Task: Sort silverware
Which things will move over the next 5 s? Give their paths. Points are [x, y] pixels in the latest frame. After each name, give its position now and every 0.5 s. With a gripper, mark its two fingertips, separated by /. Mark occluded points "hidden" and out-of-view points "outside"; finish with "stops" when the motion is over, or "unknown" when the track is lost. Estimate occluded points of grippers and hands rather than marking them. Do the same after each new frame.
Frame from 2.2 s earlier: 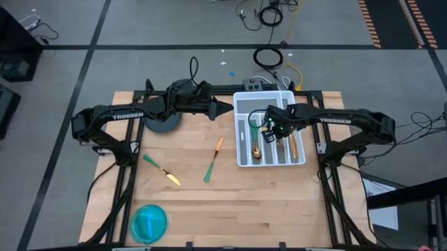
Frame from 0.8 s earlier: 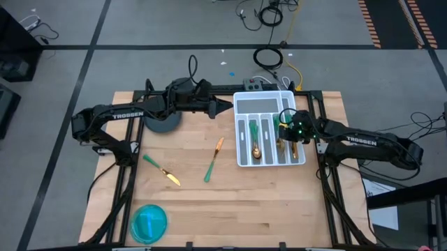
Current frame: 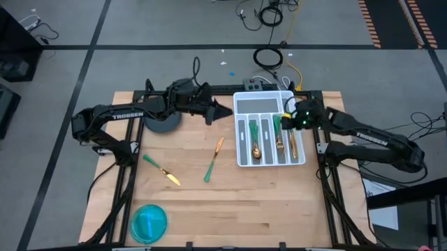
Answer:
robot's left gripper: [232, 110]/[233, 113] [218, 163]/[215, 167] [167, 147]/[167, 153] [163, 156]/[168, 157] [153, 158]/[159, 157] [156, 164]/[162, 162] [155, 163]/[161, 160] [164, 160]/[169, 162] [165, 164]/[165, 170] [162, 163]/[161, 169] [166, 167]/[168, 172]
robot's right gripper: [279, 122]/[282, 122] [292, 112]/[295, 111] [295, 117]/[298, 116] [295, 117]/[298, 116] [295, 118]/[299, 115] [296, 118]/[299, 116] [297, 119]/[299, 116] [297, 119]/[300, 117] [296, 118]/[299, 116] [296, 117]/[299, 115] [261, 122]/[263, 120]

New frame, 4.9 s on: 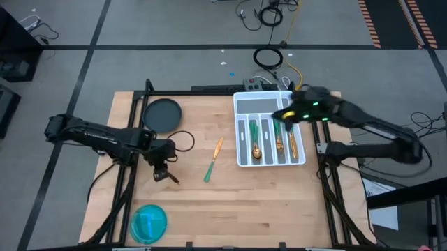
green-handled gold knife: [161, 170] [161, 170] [161, 170] [169, 170] [181, 170] [192, 169] [198, 169] [199, 169] [199, 169] [199, 167] [198, 161]
robot's left gripper: [164, 167]/[166, 172] [154, 158]/[157, 163] [151, 159]/[156, 161] [151, 162]/[153, 163] [157, 165]/[157, 165] [187, 162]/[187, 162] [194, 160]/[196, 164] [191, 156]/[190, 164] [193, 158]/[190, 166] [192, 163]/[192, 164] [189, 160]/[189, 161]
robot's right gripper: [272, 115]/[274, 114] [243, 151]/[244, 148] [244, 152]/[245, 149] [245, 152]/[246, 149] [248, 159]/[249, 155] [249, 161]/[250, 158] [250, 165]/[251, 161] [252, 162]/[253, 159] [252, 160]/[253, 157] [252, 161]/[254, 158] [262, 152]/[262, 149]

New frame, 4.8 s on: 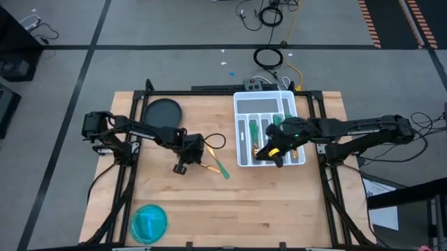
green-handled gold knife: [199, 164] [196, 157] [218, 146] [241, 135] [260, 127] [262, 130] [269, 130] [270, 128] [279, 126] [291, 125] [292, 129]
robot's left gripper: [192, 161]/[191, 162] [192, 160]/[191, 161] [218, 136]/[217, 137] [237, 114]/[237, 114] [253, 118]/[252, 119] [256, 124]/[255, 124] [260, 119]/[260, 120] [264, 119]/[263, 119] [264, 113]/[263, 114] [255, 91]/[255, 92] [254, 96]/[254, 97]
robot's right gripper: [255, 159]/[256, 156] [273, 146]/[273, 143] [284, 146]/[284, 143] [293, 145]/[294, 142] [299, 128]/[302, 124] [281, 131]/[285, 124] [272, 136]/[275, 130] [271, 134]/[272, 132] [278, 128]/[278, 128] [299, 117]/[299, 117] [307, 116]/[307, 116]

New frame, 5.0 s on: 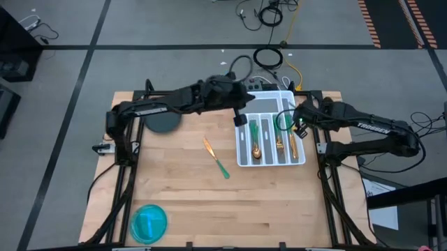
green-handled gold knife: [292, 129] [292, 134] [292, 135] stops
robot's left gripper: [254, 96]/[254, 97] [233, 110]/[233, 110] [226, 126]/[226, 127] [226, 130]/[226, 130] [226, 130]/[226, 131] [226, 130]/[226, 130] [225, 132]/[225, 133] [211, 147]/[211, 148] [208, 149]/[206, 152] [219, 152]/[214, 159] [222, 156]/[217, 162]
robot's right gripper: [307, 116]/[307, 116] [306, 120]/[306, 120] [302, 122]/[302, 122] [298, 128]/[298, 128] [294, 137]/[294, 137] [291, 142]/[291, 142] [287, 145]/[293, 144] [282, 136]/[289, 132] [272, 128]/[277, 122] stops

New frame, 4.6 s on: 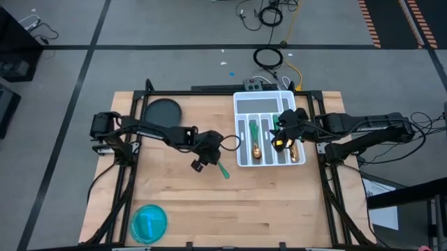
green-handled gold knife: [217, 158] [217, 158] [217, 158] [217, 159] [213, 159] [210, 160] [210, 160] [210, 159] [212, 158] [220, 158] [228, 158]
robot's left gripper: [220, 153]/[216, 160] [223, 157]/[217, 163] [220, 163]/[215, 167] [220, 166]/[219, 166] [216, 162]/[216, 162] [200, 139]/[200, 140] [185, 121]/[185, 122] stops
robot's right gripper: [270, 130]/[276, 124] [270, 130]/[276, 124] [271, 132]/[276, 127] [267, 136]/[272, 130] [267, 138]/[272, 132] [240, 162]/[244, 152] [216, 169]/[219, 157] [212, 166]/[217, 156] [219, 165]/[219, 164] [219, 163]/[219, 163] [214, 162]/[214, 162]

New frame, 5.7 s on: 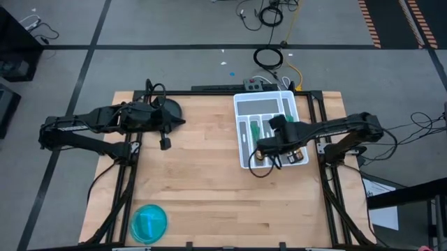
green-handled gold knife: hidden [281, 146] [283, 148] [285, 152] [287, 155] [278, 155] [273, 155] [269, 155] [266, 155] stops
robot's left gripper: [185, 121]/[186, 122] [187, 121]/[187, 123] [209, 126]/[209, 127] [244, 137]/[244, 138] [253, 146]/[251, 152] [260, 150]/[258, 157] [267, 155]/[265, 160] [266, 156]/[264, 160] [265, 155]/[264, 159] [265, 158]/[264, 161] [264, 159]/[264, 159]
robot's right gripper: [284, 138]/[284, 138] [286, 133]/[286, 133] [292, 131]/[292, 131] [295, 141]/[295, 141] [296, 148]/[296, 148] [285, 147]/[285, 147] [280, 147]/[280, 147] [276, 147]/[276, 147] [274, 148]/[274, 148] [271, 149]/[271, 149] [268, 147]/[268, 147]

